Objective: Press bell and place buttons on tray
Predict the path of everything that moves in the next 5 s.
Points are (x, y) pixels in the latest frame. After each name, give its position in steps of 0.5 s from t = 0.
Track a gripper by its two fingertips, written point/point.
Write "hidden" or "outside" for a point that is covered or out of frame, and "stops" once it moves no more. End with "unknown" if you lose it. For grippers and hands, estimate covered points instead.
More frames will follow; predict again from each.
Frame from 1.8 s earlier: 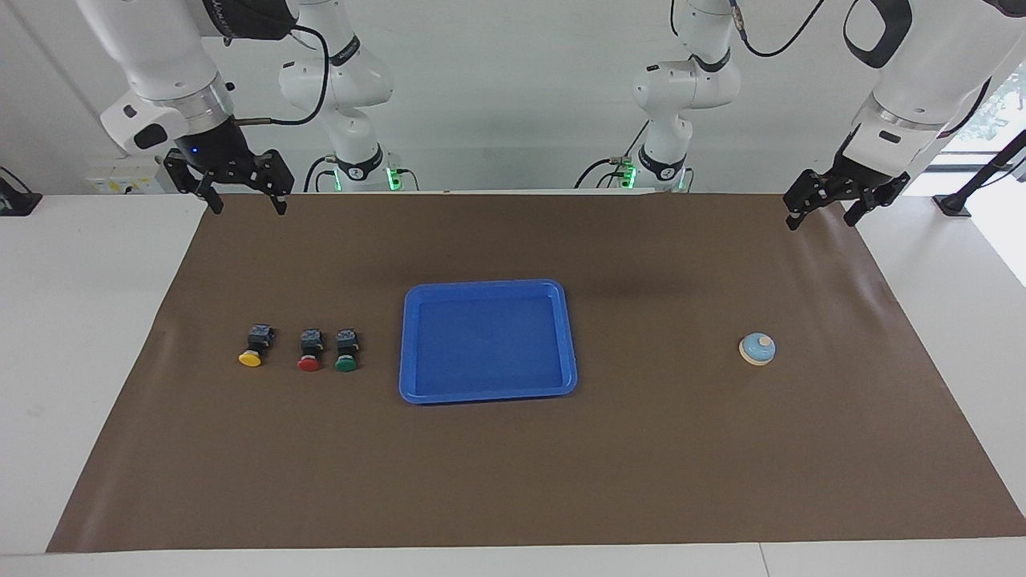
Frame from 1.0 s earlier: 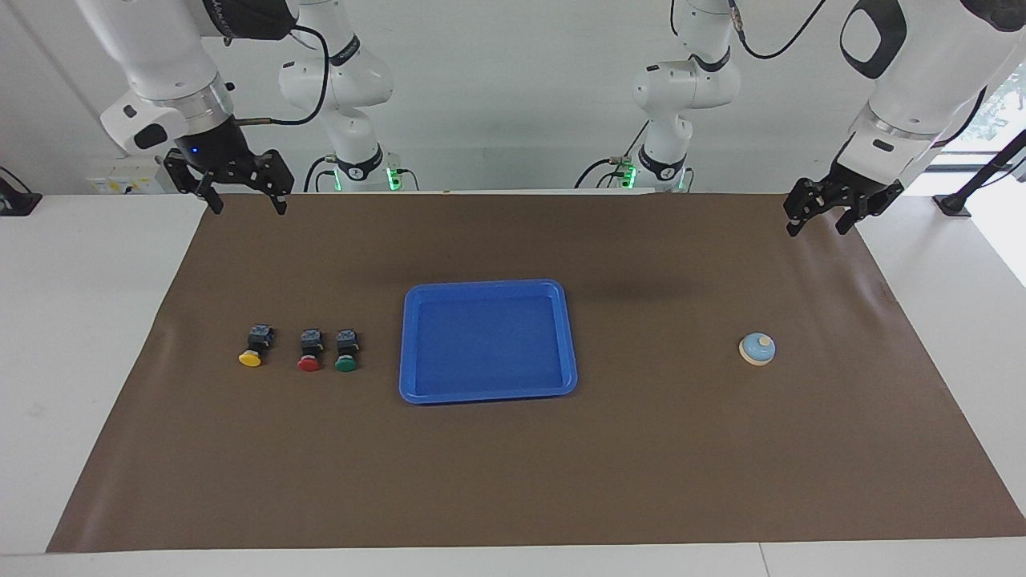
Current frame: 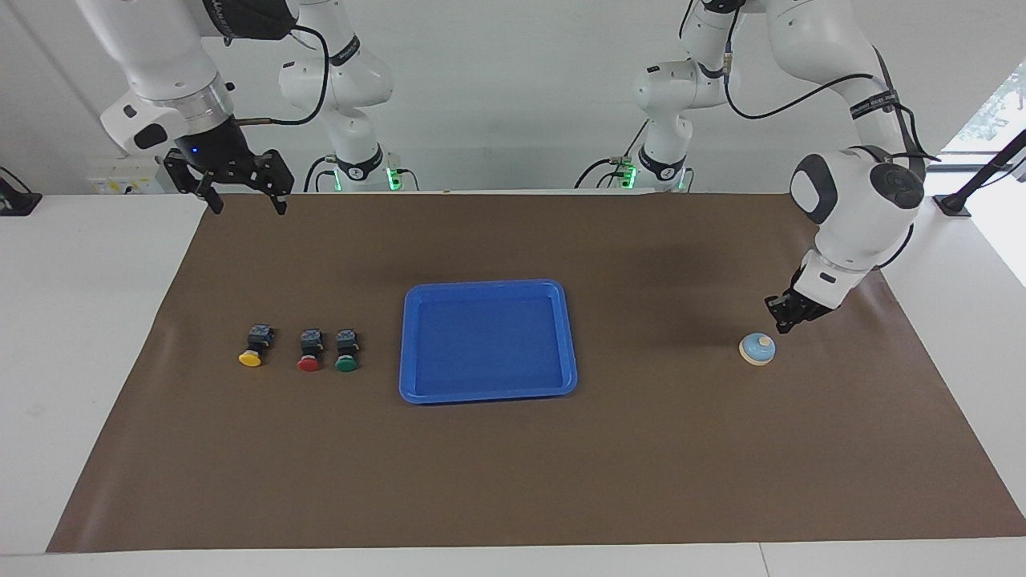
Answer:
robot's left gripper: (785, 329)/(785, 329) (778, 337)/(778, 337) (770, 341)/(770, 341) (811, 299)/(829, 297) (810, 224)/(861, 218) (810, 198)/(863, 193) (802, 206)/(854, 201) (778, 220)/(830, 216) (775, 222)/(826, 217) (779, 216)/(830, 212) (780, 214)/(832, 210)
robot's right gripper: (221, 209)/(280, 210) (221, 209)/(280, 210) (221, 209)/(280, 210) (221, 209)/(280, 210) (221, 209)/(280, 210) (221, 209)/(280, 210) (221, 209)/(280, 210) (221, 209)/(280, 210) (226, 206)/(285, 207) (222, 212)/(281, 213) (217, 282)/(270, 285)

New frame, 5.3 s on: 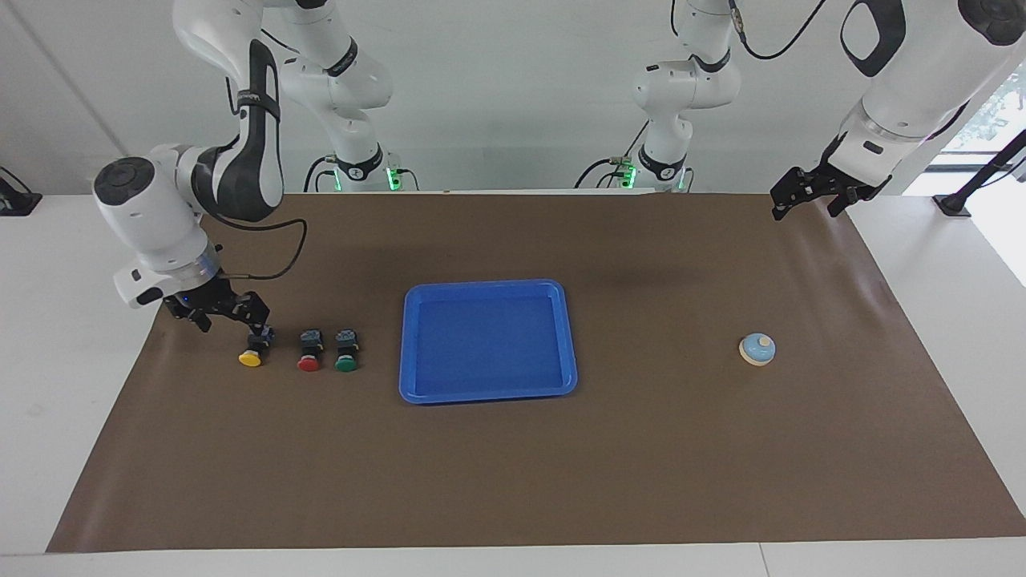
yellow push button: (255, 346) (255, 346) (255, 346) (254, 349) (277, 352) (375, 346) (435, 347) stops
robot's right gripper: (207, 326)/(256, 330) (230, 332)/(273, 335) (236, 327)/(279, 330) (247, 330)/(270, 332) (263, 333)/(283, 335) (396, 321)/(415, 324) (429, 332)/(448, 335) (389, 321)/(433, 328) (268, 324)/(315, 324) (278, 333)/(323, 328) (283, 340)/(328, 334)

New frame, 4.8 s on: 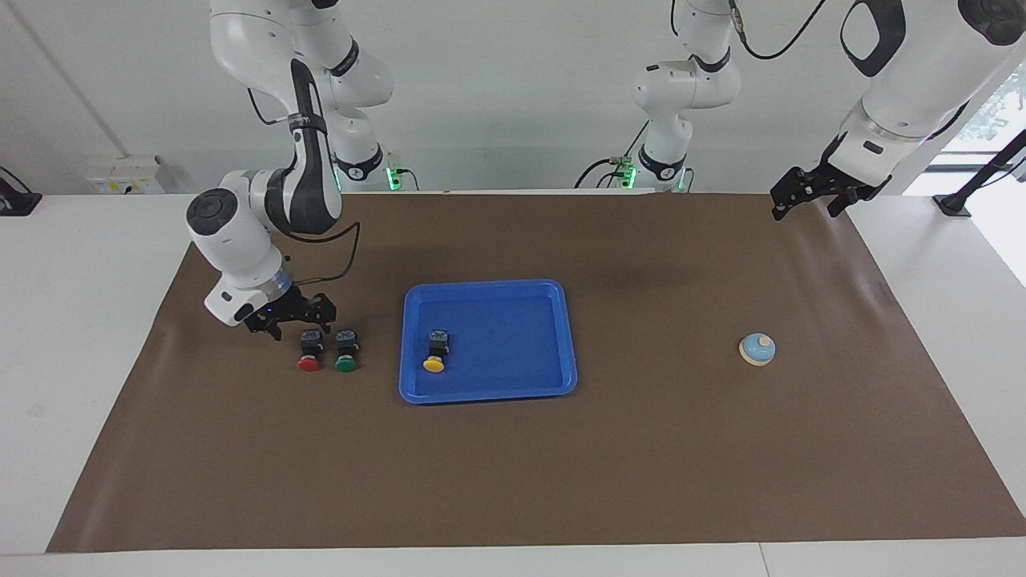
red push button: (311, 349) (311, 349) (312, 348) (316, 343) (423, 339) (478, 345) (476, 354) stops
robot's right gripper: (280, 337)/(326, 331) (286, 344)/(330, 338) (297, 346)/(325, 343) (310, 335)/(331, 333) (447, 310)/(467, 310) (468, 345)/(487, 346) (440, 330)/(482, 334) (338, 325)/(385, 326) (317, 337)/(362, 334) (322, 340)/(365, 337) (336, 344)/(355, 342)

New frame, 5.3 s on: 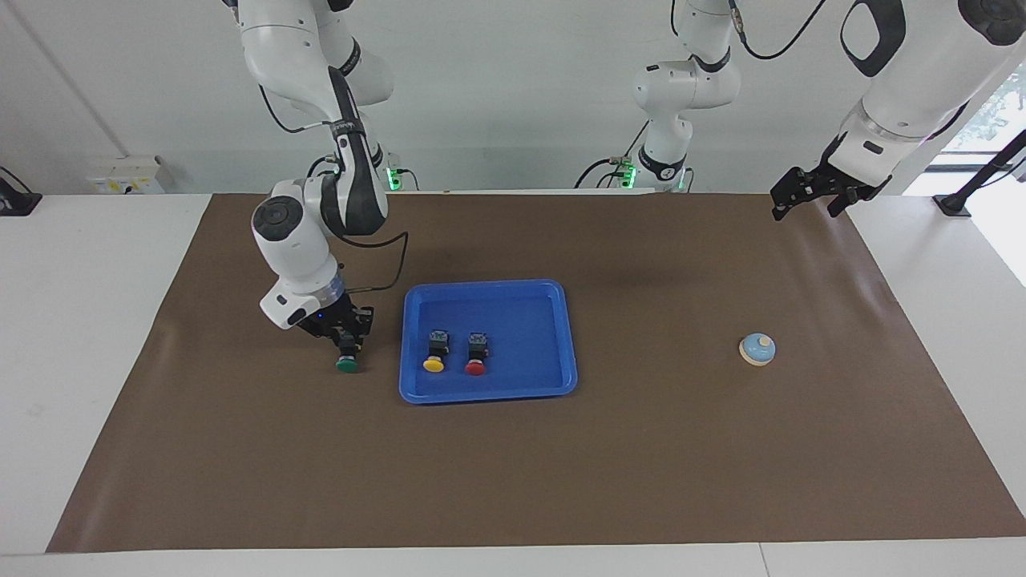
green push button: (348, 353) (433, 336) (509, 338) stops
robot's right gripper: (340, 342)/(359, 341) (440, 314)/(460, 315) (503, 328)/(522, 329) (491, 327)/(527, 329) (395, 290)/(448, 290) (286, 241)/(344, 238) (228, 232)/(285, 230) (228, 223)/(286, 221) stops

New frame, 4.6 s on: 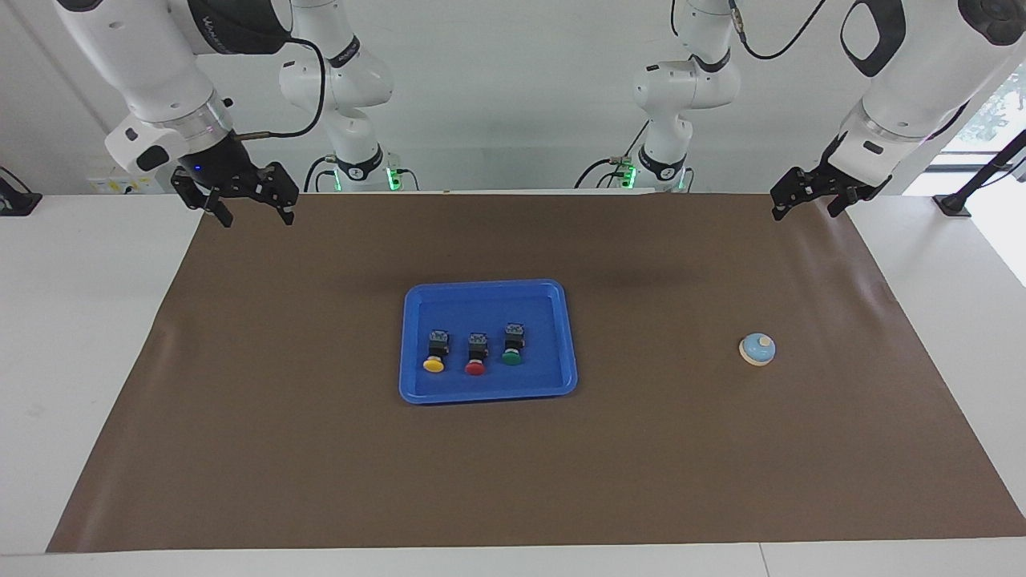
robot's left gripper: (780, 215)/(832, 210) (780, 215)/(832, 210) (780, 215)/(832, 210) (789, 241)/(818, 237) (789, 300)/(789, 300) (773, 333)/(774, 333) (773, 339)/(773, 339) (770, 342)/(770, 342) (776, 320)/(804, 316) (781, 258)/(828, 251) (782, 226)/(831, 221)

